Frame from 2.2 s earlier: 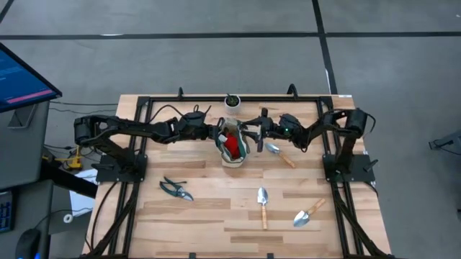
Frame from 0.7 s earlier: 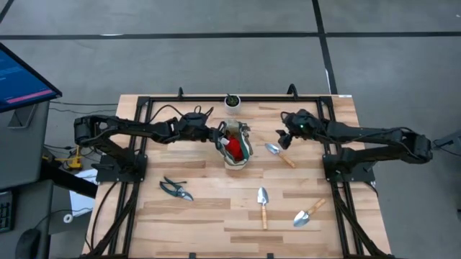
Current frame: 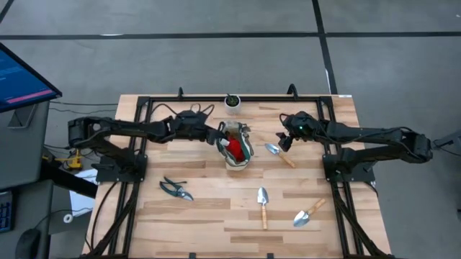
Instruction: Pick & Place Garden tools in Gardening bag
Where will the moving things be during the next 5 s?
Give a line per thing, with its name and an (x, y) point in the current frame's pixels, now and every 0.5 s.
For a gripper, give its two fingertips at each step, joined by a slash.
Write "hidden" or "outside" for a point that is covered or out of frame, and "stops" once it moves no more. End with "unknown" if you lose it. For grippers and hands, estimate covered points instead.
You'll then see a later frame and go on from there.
narrow trowel with wooden handle: (279, 155) (279, 155) (279, 155) (279, 155) (279, 153) (277, 145) (271, 142) (264, 136) (251, 120) (237, 117) (226, 122)
robot's left gripper: (220, 132)/(225, 135) (213, 118)/(216, 121) (207, 117)/(208, 121) (208, 119)/(209, 123) (208, 119)/(209, 123) (206, 126)/(209, 130) (206, 128)/(209, 131) (210, 133)/(207, 137) (211, 126)/(207, 132) (228, 132)/(223, 141) (228, 131)/(225, 141)
robot's right gripper: (276, 133)/(282, 125) (286, 141)/(293, 133) (286, 159)/(293, 152) (284, 165)/(291, 157) (289, 165)/(290, 163) (292, 148)/(292, 145) (288, 144)/(288, 141) (282, 144)/(283, 141) (259, 122)/(260, 118) (234, 132)/(235, 128) (228, 137)/(228, 134)

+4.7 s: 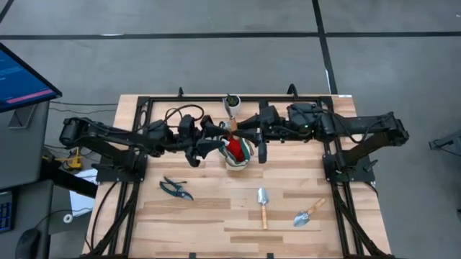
narrow trowel with wooden handle: (231, 118) (223, 124) (219, 126) (222, 126) (223, 123) (225, 116) (228, 116) (230, 122) (232, 128) stops
robot's left gripper: (228, 132)/(225, 142) (230, 132)/(227, 142) (231, 134)/(228, 142) (230, 137)/(230, 139) (231, 137)/(230, 139) (229, 135)/(229, 136) (229, 139)/(228, 138) (228, 144)/(227, 143) stops
robot's right gripper: (231, 132)/(232, 129) (224, 137)/(224, 134) (221, 140)/(221, 136) (222, 141)/(222, 138) (234, 145)/(235, 133) (257, 150)/(257, 138) (257, 160)/(255, 147) (250, 148)/(249, 133) (250, 142)/(250, 128) (242, 141)/(241, 129) (234, 144)/(233, 131)

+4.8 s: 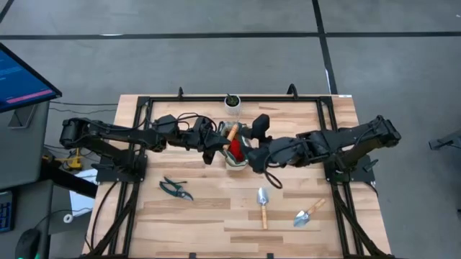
narrow trowel with wooden handle: (233, 131) (233, 132) (234, 134) (233, 135) (239, 132) (260, 121) (257, 130) (254, 139) (249, 144) (244, 146) (244, 147)
robot's left gripper: (231, 145)/(230, 143) (231, 146)/(230, 144) (231, 148)/(231, 146) (231, 146)/(231, 143) (231, 145)/(230, 141) (227, 138)/(224, 132) (217, 129)/(217, 128) (212, 137)/(212, 137) (209, 134)/(209, 134) stops
robot's right gripper: (238, 145)/(237, 132) (232, 142)/(231, 129) (231, 137)/(230, 124) (230, 136)/(230, 130) (230, 138)/(230, 134) (263, 120)/(263, 116) (263, 141)/(263, 138) (254, 146)/(253, 143) (249, 145)/(248, 142) (244, 147)/(243, 144) (244, 148)/(243, 143)

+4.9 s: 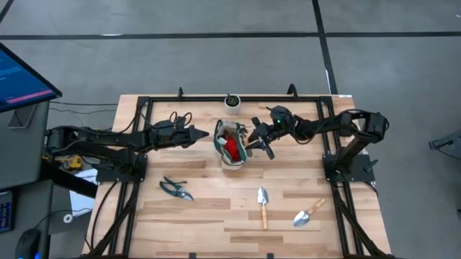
green and beige gardening bag: (231, 145) (231, 145) (231, 145) (231, 145) (231, 145) (234, 146) (239, 147) (243, 149) stops
narrow trowel with wooden handle: (244, 147) (245, 147) (246, 147) (246, 147) (246, 147) (249, 149) (254, 151) (259, 153) stops
robot's left gripper: (209, 133)/(209, 133) (208, 133)/(209, 133) (204, 133)/(204, 133) (201, 139)/(201, 139) (212, 145)/(212, 145) (227, 142)/(227, 142) (229, 139)/(230, 139) (226, 149)/(229, 150) (206, 168)/(207, 169) (193, 193)/(190, 197) (195, 192)/(191, 198)
robot's right gripper: (244, 148)/(243, 144) (246, 148)/(243, 140) (255, 139)/(254, 130) (269, 132)/(268, 125) (287, 132)/(288, 129) (286, 132)/(287, 130) (294, 152)/(297, 150) (296, 181)/(302, 175) (296, 198)/(301, 193) (295, 204)/(301, 197) (281, 201)/(288, 197)

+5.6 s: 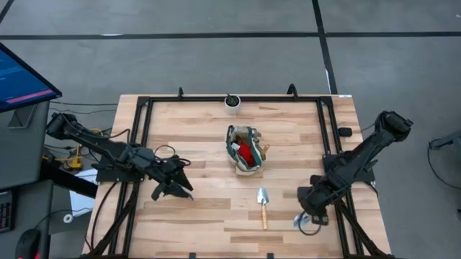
wide trowel with wooden handle: (308, 214) (308, 214) (304, 211) (296, 206) (287, 203) (269, 205) (247, 182) (233, 168) (230, 165) (227, 170) (223, 178)
robot's left gripper: (193, 190)/(189, 196) (195, 185)/(192, 190) (197, 180)/(195, 186) (198, 179)/(196, 184) (200, 170)/(199, 175) (200, 172)/(196, 175) (197, 168)/(190, 167) (198, 157)/(191, 153) (209, 152)/(206, 143) (217, 153)/(214, 143) (217, 164)/(215, 156)
robot's right gripper: (312, 212)/(312, 202) (315, 211)/(313, 198) (318, 212)/(315, 199) (314, 207)/(314, 204) (299, 210)/(300, 207) (282, 217)/(282, 214) (257, 186)/(257, 183) (237, 165)/(237, 162) (237, 154)/(236, 150) (230, 160)/(228, 157) (230, 167)/(229, 164)

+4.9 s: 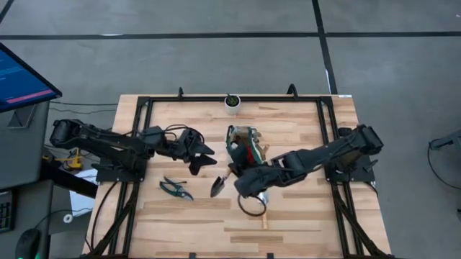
wide trowel with wooden handle: (223, 179) (221, 176) (221, 176) (222, 177) (222, 179) (222, 182) (223, 178) (223, 169) (221, 163) (216, 164) (210, 165)
robot's left gripper: (217, 161)/(214, 153) (218, 174)/(219, 166) (222, 174)/(222, 167) (226, 181)/(227, 174) (227, 183)/(228, 179) (227, 182)/(228, 180) (228, 181)/(228, 179) (228, 171)/(228, 170) (226, 164)/(225, 165) (221, 163)/(220, 165) (216, 168)/(214, 170)
robot's right gripper: (230, 167)/(229, 164) (228, 165)/(227, 162) (226, 167)/(225, 164) (229, 168)/(227, 165) (228, 170)/(227, 166) (229, 172)/(227, 169) (231, 176)/(226, 165) (260, 170)/(259, 154) (235, 167)/(240, 155) (224, 155)/(229, 144) (208, 157)/(210, 144)

